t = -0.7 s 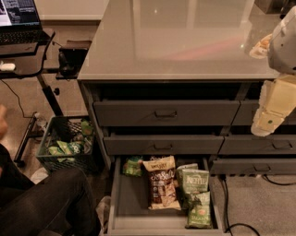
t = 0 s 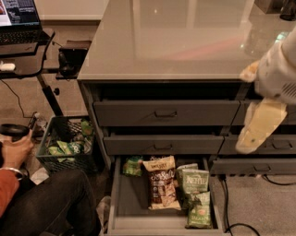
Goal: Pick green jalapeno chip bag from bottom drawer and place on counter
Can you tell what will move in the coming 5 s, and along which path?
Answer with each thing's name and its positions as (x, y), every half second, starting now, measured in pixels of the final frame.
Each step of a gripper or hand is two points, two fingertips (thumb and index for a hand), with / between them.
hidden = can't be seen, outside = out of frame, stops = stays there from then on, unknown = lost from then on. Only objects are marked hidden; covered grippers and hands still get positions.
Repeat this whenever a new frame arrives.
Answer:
robot gripper: (241, 77)/(241, 150) (235, 93)/(234, 161) (228, 110)/(226, 172) (224, 123)/(221, 180) (222, 133)/(216, 186) (218, 142)/(209, 192) (215, 147)/(206, 195) (214, 154)/(205, 199) (215, 162)/(203, 205) (216, 172)/(203, 210) (215, 176)/(202, 212)
human hand: (8, 137)/(31, 130) outside outside (0, 134)/(2, 128) (0, 141)/(13, 131) (5, 150)/(28, 139) (4, 152)/(17, 144) (5, 154)/(12, 146) (18, 161)/(41, 149) outside outside

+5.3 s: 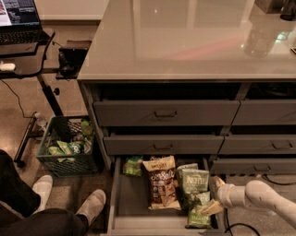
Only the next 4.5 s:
green jalapeno chip bag: (199, 210) (199, 210) (199, 210) (199, 210) (199, 211) (198, 211) (198, 211) (197, 212) (197, 213) (194, 203)
robot gripper: (214, 177)/(201, 213) (209, 182)/(197, 217) (205, 186)/(196, 220) (204, 188)/(194, 221) (201, 192)/(192, 217) (198, 196)/(191, 211) (194, 200)/(192, 208) (194, 201)/(192, 208) (194, 203)/(192, 210) (195, 191)/(192, 198)

